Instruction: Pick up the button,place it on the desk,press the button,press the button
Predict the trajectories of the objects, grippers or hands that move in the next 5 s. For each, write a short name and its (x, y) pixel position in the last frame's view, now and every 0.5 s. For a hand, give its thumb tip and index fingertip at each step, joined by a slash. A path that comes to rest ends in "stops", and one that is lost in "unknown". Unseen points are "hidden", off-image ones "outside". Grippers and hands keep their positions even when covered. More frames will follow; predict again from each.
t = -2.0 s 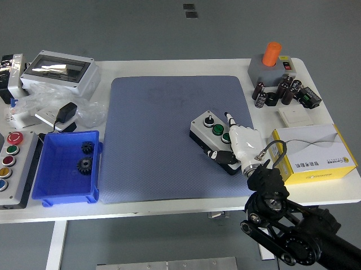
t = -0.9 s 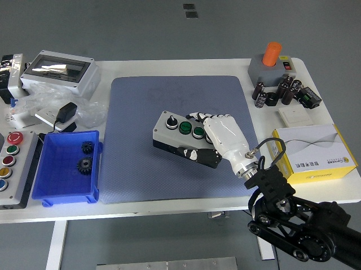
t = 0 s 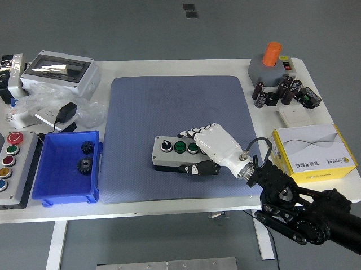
right white robot hand: (179, 168)/(179, 136) (181, 168)/(177, 136) (179, 161)/(171, 125) (186, 151)/(177, 108) (201, 142)/(192, 104) (206, 143)/(195, 138) (204, 145)/(195, 141) (196, 121)/(184, 115) (218, 102)/(211, 93) (244, 102)/(245, 95) (253, 101)/(255, 95)

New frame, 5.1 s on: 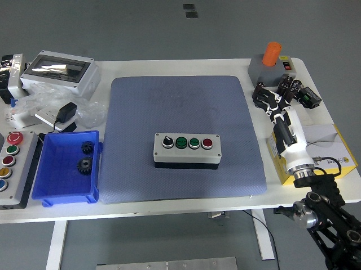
grey push-button box: (187, 151) (187, 151) (187, 151) (187, 151) (187, 151) (187, 151) (187, 151) (191, 149) (207, 143) (218, 139) (218, 139)
right white robot hand: (254, 101)/(256, 94) (266, 101)/(267, 92) (276, 98)/(279, 90) (277, 99)/(280, 91) (269, 101)/(272, 93) (268, 104)/(269, 95) (270, 109)/(268, 96) (269, 109)/(268, 96) (267, 110)/(267, 97) (255, 109)/(258, 97) (215, 118)/(226, 98)
human hand on the left: outside outside outside outside outside outside outside (122, 50)/(125, 76) (165, 86)/(158, 109) (123, 11)/(117, 35) outside

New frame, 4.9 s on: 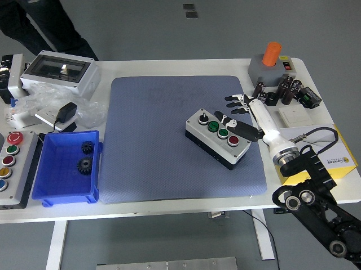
grey push-button box: (218, 139) (218, 139) (218, 139) (218, 139) (216, 140) (215, 143) (212, 145) (195, 131) (182, 149) (182, 153) (185, 152)
right white robot hand: (216, 113)/(225, 99) (211, 139)/(231, 95) (201, 145)/(218, 101) (202, 148)/(222, 107) (205, 154)/(223, 113) (204, 155)/(222, 118) (202, 156)/(219, 126) (188, 148)/(196, 112) (179, 166)/(176, 130) (180, 170)/(174, 134) (182, 168)/(178, 133)

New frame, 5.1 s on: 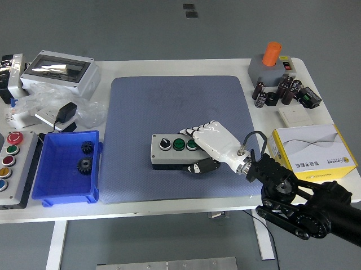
right white robot hand: (183, 168)/(179, 133) (183, 162)/(176, 126) (192, 139)/(187, 95) (200, 128)/(195, 95) (202, 130)/(194, 125) (199, 137)/(190, 137) (198, 137)/(190, 135) (202, 122)/(193, 119) (215, 93)/(206, 84) (243, 104)/(252, 84) (246, 100)/(247, 93)

